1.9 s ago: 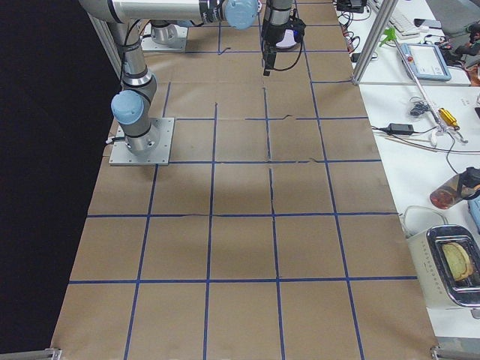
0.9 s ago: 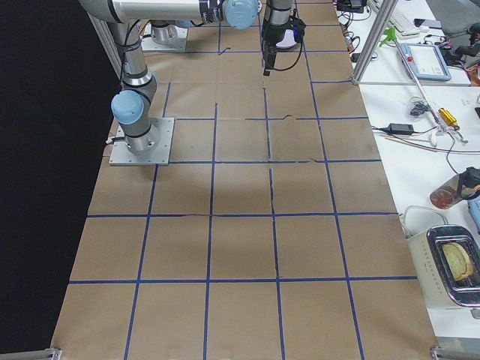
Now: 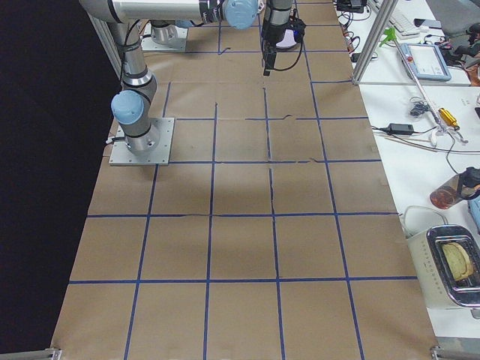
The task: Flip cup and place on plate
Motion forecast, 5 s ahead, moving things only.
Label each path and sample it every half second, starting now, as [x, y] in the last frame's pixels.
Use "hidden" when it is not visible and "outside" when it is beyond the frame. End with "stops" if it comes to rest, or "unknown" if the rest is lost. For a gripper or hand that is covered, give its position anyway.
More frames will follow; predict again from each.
white cup: [259, 5] hidden hidden hidden hidden [285, 34] stops

